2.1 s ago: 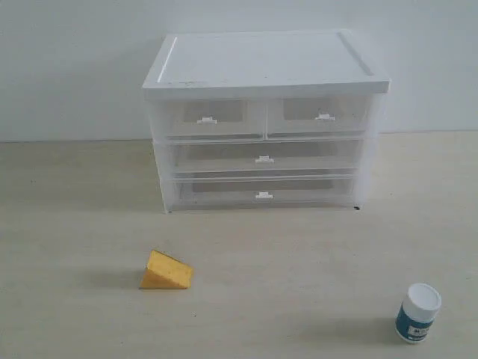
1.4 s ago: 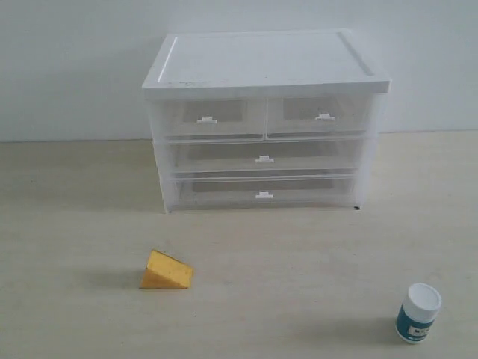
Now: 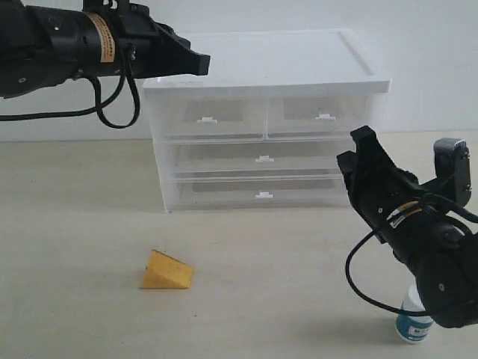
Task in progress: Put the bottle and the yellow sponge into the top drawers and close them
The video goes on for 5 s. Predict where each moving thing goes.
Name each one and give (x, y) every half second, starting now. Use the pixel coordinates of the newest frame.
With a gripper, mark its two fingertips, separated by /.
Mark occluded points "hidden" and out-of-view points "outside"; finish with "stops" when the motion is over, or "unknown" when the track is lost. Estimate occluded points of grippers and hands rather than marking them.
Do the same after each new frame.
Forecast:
robot's left gripper: (186, 49)/(189, 49) (204, 72)/(207, 73) (186, 62)/(189, 62) (214, 94)/(217, 95) (219, 83)/(221, 84) (199, 82)/(201, 82) (209, 94)/(211, 95) (202, 82)/(204, 82) (210, 82)/(212, 82) stops
robot's right gripper: (345, 158)/(345, 159) (333, 138)/(336, 167) (334, 142)/(338, 170) (327, 138)/(332, 167) (330, 139)/(335, 168) (331, 139)/(336, 168) (332, 139)/(337, 168) (330, 129)/(334, 157) (329, 107)/(331, 136) (324, 102)/(327, 132) (319, 116)/(320, 118)

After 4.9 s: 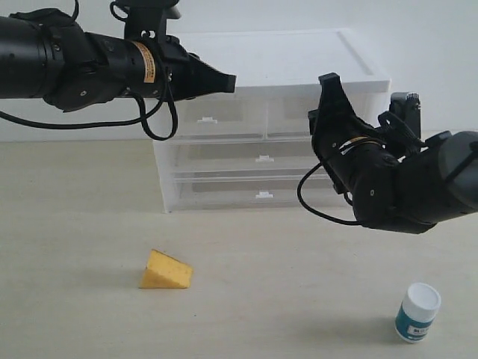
white plastic drawer cabinet: (267, 120) (267, 120) (270, 122) (273, 124) (275, 126) (275, 126) (275, 126) (275, 126) (275, 125) (276, 124) (279, 123)
small clear plastic drawer: (318, 114) (320, 114) (328, 123) (336, 132) (343, 139) (343, 139) (343, 139) (343, 139) (343, 142) (341, 152) (346, 162)
robot's left gripper: (210, 82)/(213, 83) (211, 82)/(213, 82) (211, 82)/(213, 82) (211, 82)/(214, 82) (211, 82)/(214, 82) (189, 70)/(192, 71) (229, 100)/(231, 101) (258, 105)/(260, 105) (252, 105)/(255, 106) stops
robot's right gripper: (319, 115)/(320, 118) (321, 120)/(322, 121) (328, 132)/(329, 134) (338, 149)/(338, 151) (337, 159)/(337, 160) (338, 158)/(338, 160) (339, 158)/(339, 159) (338, 158)/(338, 159) (331, 162)/(332, 163) (328, 183)/(328, 184) (331, 197)/(332, 206)

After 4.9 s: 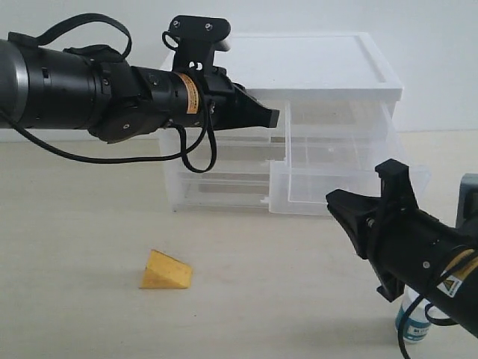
white bottle with teal label: (418, 313) (418, 313) (418, 313) (418, 313) (418, 313) hidden hidden (416, 312) (414, 313) (399, 286) (365, 214)
robot's right gripper: (332, 201)/(332, 202) (287, 217)/(312, 251) (278, 279)/(279, 278) (400, 248)/(442, 236) (450, 335)/outside (409, 355)/(463, 316) (401, 337)/(445, 310) (392, 321)/(434, 297) (405, 319)/(430, 304) (388, 312)/(412, 293) (353, 199)/(379, 187)

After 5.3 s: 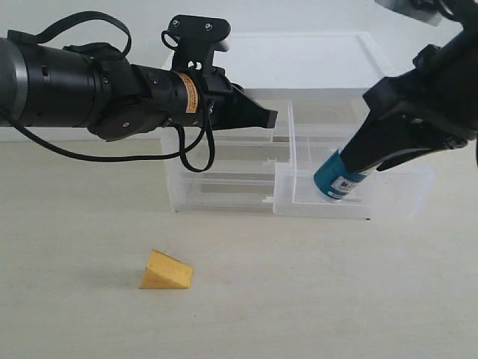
white bottle with teal label: (344, 171) (333, 151) (331, 147) (323, 170) (324, 171) (330, 171) (358, 173) (370, 184) (370, 184) (365, 166) hidden
small clear plastic drawer: (349, 164) (349, 164) (349, 164) (351, 164) (351, 164) (351, 164) (351, 164) (351, 164) (351, 164) (347, 151) (344, 140)
robot's right gripper: (345, 163)/(369, 162) (337, 111)/(355, 126) (329, 111)/(353, 134) (344, 95)/(345, 96) (286, 158)/(286, 158) (298, 163)/(298, 163) (329, 153)/(329, 153) (346, 138)/(346, 138) (377, 209)/(377, 209) (361, 173)/(361, 173) (355, 126)/(355, 125)

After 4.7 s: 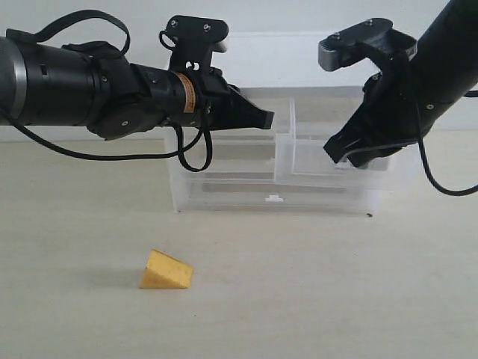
white bottle with teal label: (362, 155) hidden hidden hidden (356, 112) stops
small clear plastic drawer: (344, 143) (344, 138) (344, 132) (337, 120) (334, 114) stops
robot's left gripper: (246, 108)/(249, 109) (244, 109)/(246, 109) (234, 114)/(237, 115) (235, 116)/(237, 117) (235, 116)/(237, 117) (222, 116)/(225, 117) (228, 149)/(230, 151) (213, 165)/(215, 167) (187, 112)/(189, 114) (159, 36)/(161, 37) (169, 89)/(171, 89)
robot's right gripper: (354, 158)/(354, 158) (356, 123)/(356, 123) (354, 151)/(354, 151) (340, 128)/(340, 128) (349, 112)/(349, 112) (365, 148)/(365, 148) (306, 103)/(306, 103) (288, 94)/(288, 94) (292, 71)/(292, 71) (278, 134)/(278, 134) (239, 182)/(239, 182)

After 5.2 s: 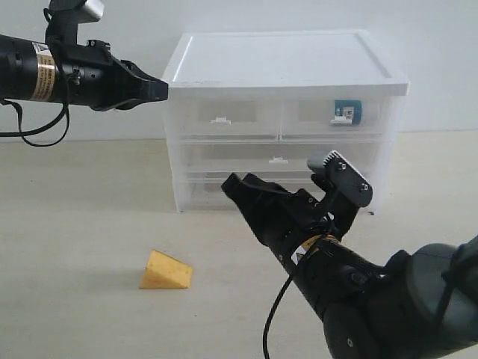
small clear plastic drawer: (224, 116) (227, 116) (229, 116) (230, 116) (230, 116) (230, 116) (230, 116) (230, 117) (230, 120) (228, 135) (227, 147)
robot's right gripper: (248, 182)/(248, 182) (234, 146)/(251, 174) (233, 128)/(242, 161) (237, 122)/(242, 143) (228, 115)/(231, 136) (225, 117)/(230, 138) (223, 103)/(227, 123) (226, 119)/(226, 121) (225, 125)/(225, 126) (217, 156)/(217, 156) (224, 173)/(225, 174)

